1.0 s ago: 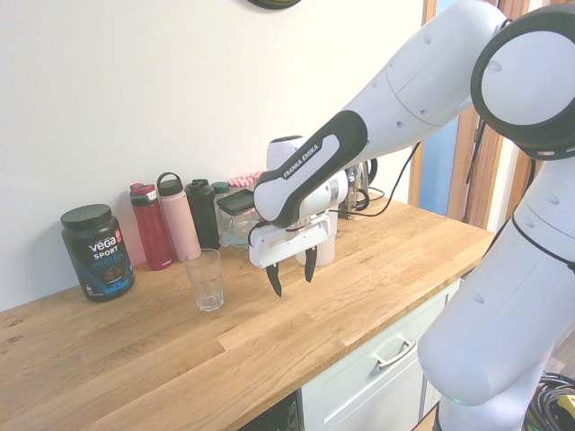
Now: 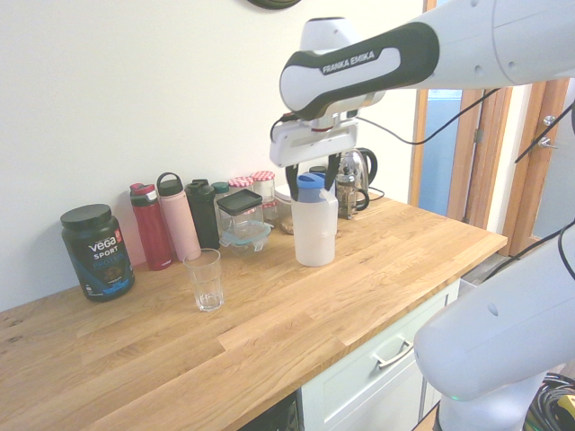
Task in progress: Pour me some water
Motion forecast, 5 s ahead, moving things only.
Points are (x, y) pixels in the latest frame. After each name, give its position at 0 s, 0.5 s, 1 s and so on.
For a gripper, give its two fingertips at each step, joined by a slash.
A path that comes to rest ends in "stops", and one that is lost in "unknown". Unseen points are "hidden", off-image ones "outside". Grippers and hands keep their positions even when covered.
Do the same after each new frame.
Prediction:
translucent pitcher with blue lid: (314, 220) (314, 220) (314, 220) (314, 220) (311, 221) (304, 215) (279, 210) (259, 215) (256, 223) (252, 230) (252, 230)
robot gripper: (296, 200)/(328, 190) (315, 201)/(344, 191) (316, 215)/(341, 207) (320, 215)/(340, 207) (323, 216)/(331, 210) (320, 208)/(324, 205) (302, 200)/(306, 196) (281, 201)/(286, 196) (269, 204)/(275, 199) (256, 208)/(264, 202) (253, 207)/(261, 201)

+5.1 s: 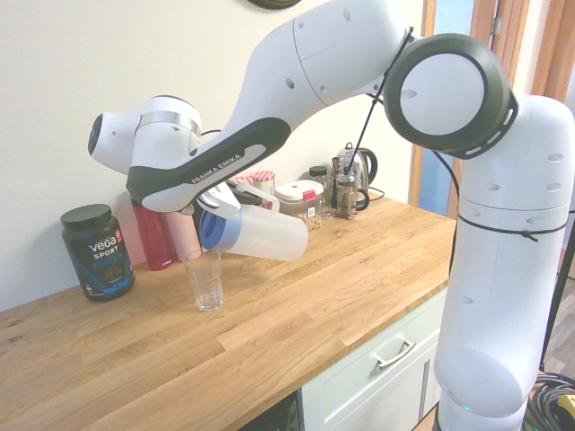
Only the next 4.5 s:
translucent pitcher with blue lid: (253, 228) (253, 232) (254, 227) (268, 223) (293, 220) (310, 207) (316, 214) (316, 219) stops
robot gripper: (254, 206)/(261, 200) (254, 207)/(261, 202) (264, 197)/(269, 192) (287, 197)/(291, 191) (314, 201)/(318, 197) (328, 199)/(330, 194) (332, 208)/(335, 202) (333, 210)/(335, 204) (335, 213)/(342, 207) (335, 216)/(351, 208)

